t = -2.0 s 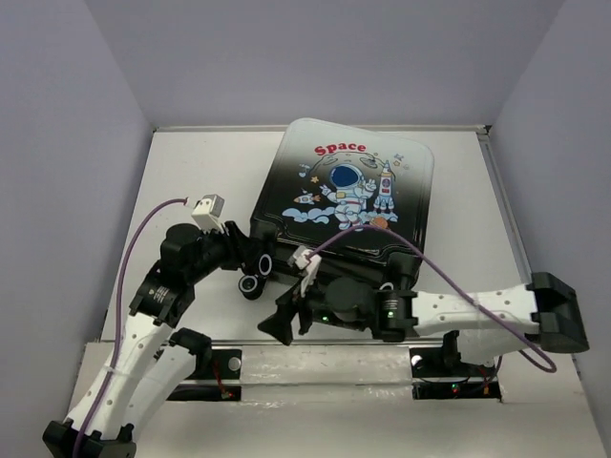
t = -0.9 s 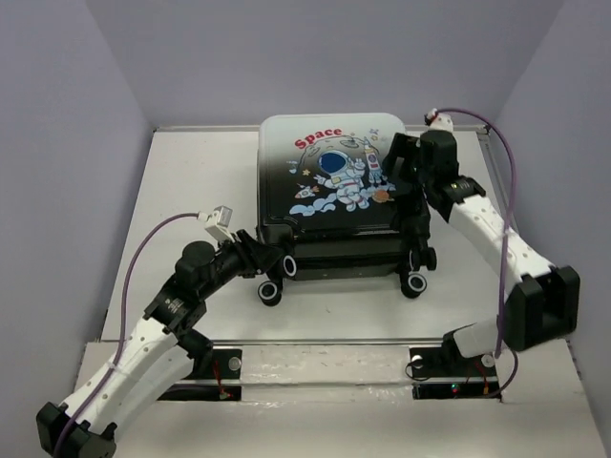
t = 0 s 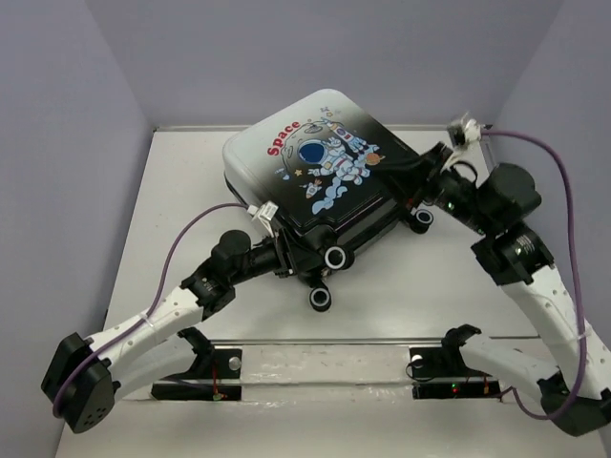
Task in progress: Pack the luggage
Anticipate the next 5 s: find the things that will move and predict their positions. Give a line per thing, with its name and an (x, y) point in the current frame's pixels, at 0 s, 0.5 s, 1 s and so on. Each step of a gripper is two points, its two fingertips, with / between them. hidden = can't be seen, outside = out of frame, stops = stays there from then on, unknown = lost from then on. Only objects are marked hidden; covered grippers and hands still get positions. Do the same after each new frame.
robot's left gripper: (317, 258)/(323, 257) (319, 258)/(324, 258) (321, 258)/(321, 258) (313, 255)/(317, 255) (298, 288)/(309, 289) (281, 271)/(298, 269) (289, 269)/(304, 268) (294, 270)/(305, 270) (286, 270)/(304, 268) (293, 272)/(308, 271) (312, 276)/(326, 278)
robot's right gripper: (369, 167)/(372, 164) (340, 277)/(355, 262) (323, 267)/(340, 252) (322, 257)/(333, 250) (285, 258)/(298, 251) (284, 257)/(297, 249) (286, 257)/(299, 250) stops

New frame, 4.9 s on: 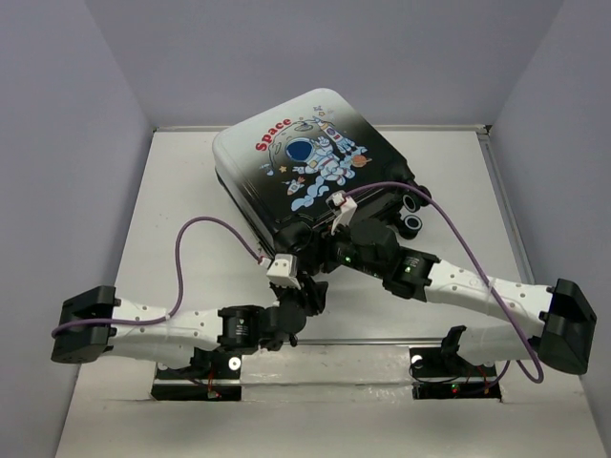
robot's left gripper: (311, 278)/(326, 280) (307, 276)/(324, 276) (299, 273)/(319, 271) (307, 267)/(321, 264) (301, 265)/(318, 259) (289, 269)/(306, 264) (294, 263)/(294, 263) (309, 278)/(327, 277) (323, 269)/(340, 269) (332, 269)/(348, 269) (338, 269)/(353, 267)
robot's right gripper: (289, 256)/(302, 249) (290, 256)/(303, 251) (290, 255)/(303, 250) (292, 250)/(305, 245) (295, 248)/(309, 242) (292, 249)/(306, 242) (296, 253)/(310, 246) (315, 270)/(332, 259) (347, 281)/(360, 271) (335, 296)/(348, 287) (323, 285)/(336, 275)

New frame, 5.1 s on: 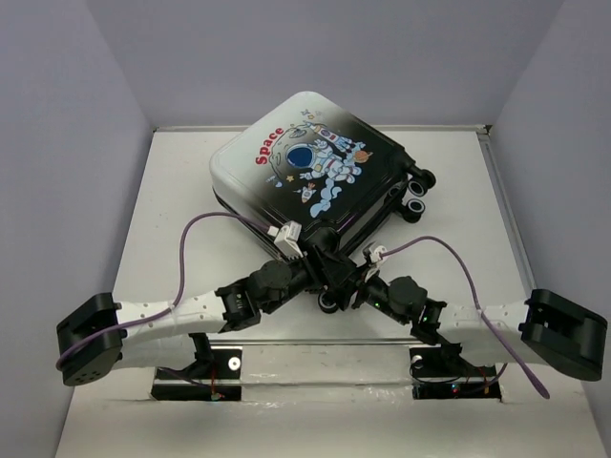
robot's left gripper: (338, 267)/(353, 265) (338, 255)/(354, 252) (343, 253)/(357, 251) (345, 251)/(358, 248) (345, 250)/(359, 246) (335, 244)/(341, 243) (332, 245)/(334, 245) (294, 266)/(305, 265) (296, 268)/(314, 268) (316, 263)/(316, 263) (289, 254)/(289, 254)
robot's right gripper: (323, 282)/(336, 272) (330, 269)/(330, 269) (332, 271)/(332, 271) (313, 273)/(313, 273) (276, 305)/(276, 304) (304, 302)/(326, 289) (352, 275)/(382, 265) (341, 255)/(371, 238) (329, 252)/(343, 241) (326, 254)/(340, 243) (327, 256)/(341, 246)

